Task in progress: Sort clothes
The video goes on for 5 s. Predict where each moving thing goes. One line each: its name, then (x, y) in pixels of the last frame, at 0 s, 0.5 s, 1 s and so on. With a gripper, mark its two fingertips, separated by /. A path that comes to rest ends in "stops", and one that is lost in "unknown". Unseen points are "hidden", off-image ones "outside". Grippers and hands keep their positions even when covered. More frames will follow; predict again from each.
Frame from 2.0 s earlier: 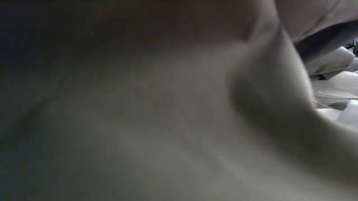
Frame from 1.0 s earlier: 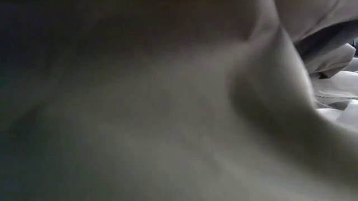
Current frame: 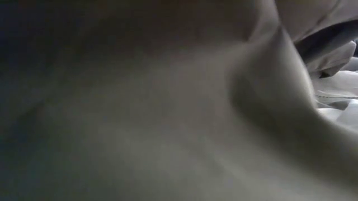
brown trousers: (175, 99) (175, 100) (176, 100) (174, 46) (145, 21) (100, 35) (101, 45) (109, 52) (112, 54) stops
left gripper: outside outside outside outside outside outside outside (107, 60)/(113, 60) (112, 38)/(119, 37) (121, 33)/(131, 32) (131, 49)/(143, 50)

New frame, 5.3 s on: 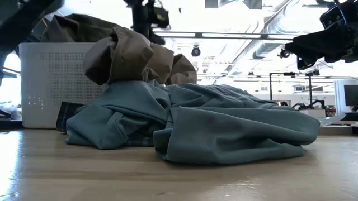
brown trousers: (113, 55) (117, 57) (117, 58) (117, 58) (117, 58) (117, 53) (113, 42) (111, 44) (116, 57) (117, 59) (117, 60)
white perforated basket: (91, 85) (94, 86) (93, 86) (92, 85) (92, 85) (91, 80) (87, 73) (87, 71) (87, 80) (90, 84) (92, 85)
left gripper: (136, 59)/(150, 60) (145, 79)/(156, 80) (150, 65)/(158, 64) (151, 12)/(154, 11) (154, 41)/(161, 35) (150, 50)/(155, 47) (142, 47)/(145, 47) (138, 49)/(142, 49) (147, 64)/(150, 64) (143, 63)/(153, 63) (138, 64)/(152, 64)

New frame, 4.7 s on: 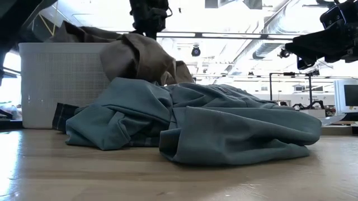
brown trousers: (117, 60) (117, 60) (118, 58) (105, 48) (102, 62) (101, 71) (101, 73) (101, 74) (108, 79) stops
teal garment: (192, 122) (192, 122) (192, 122) (192, 122) (192, 122) (192, 122) (192, 122) (192, 122) (200, 123) (205, 124) (205, 124)
dark blue jeans: (78, 119) (78, 119) (78, 119) (78, 119) (78, 119) (78, 119) (78, 119) (78, 119) (87, 119) stops
left gripper: (141, 62)/(154, 62) (136, 65)/(150, 65) (133, 54)/(136, 54) (114, 16)/(118, 16) (97, 50)/(101, 50) (92, 71)/(98, 71) (82, 44)/(92, 43) (67, 67)/(76, 67) (89, 84)/(96, 84) (109, 66)/(114, 65) (155, 35)/(160, 33)

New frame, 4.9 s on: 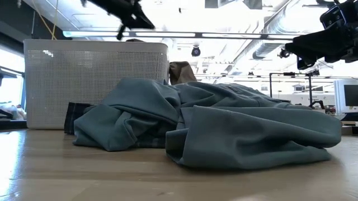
brown trousers: (109, 79) (109, 79) (113, 79) (113, 77) (115, 71) (112, 73) (105, 81) (99, 88) (97, 88) (95, 88) (93, 88)
left gripper: (152, 29)/(156, 28) (171, 58)/(179, 55) (172, 71)/(181, 65) (169, 61)/(173, 59) (155, 29)/(158, 28) (139, 31)/(143, 30) (121, 56)/(126, 55) (108, 76)/(113, 75) (108, 73)/(115, 72) (109, 70)/(117, 68) (109, 68)/(118, 66)

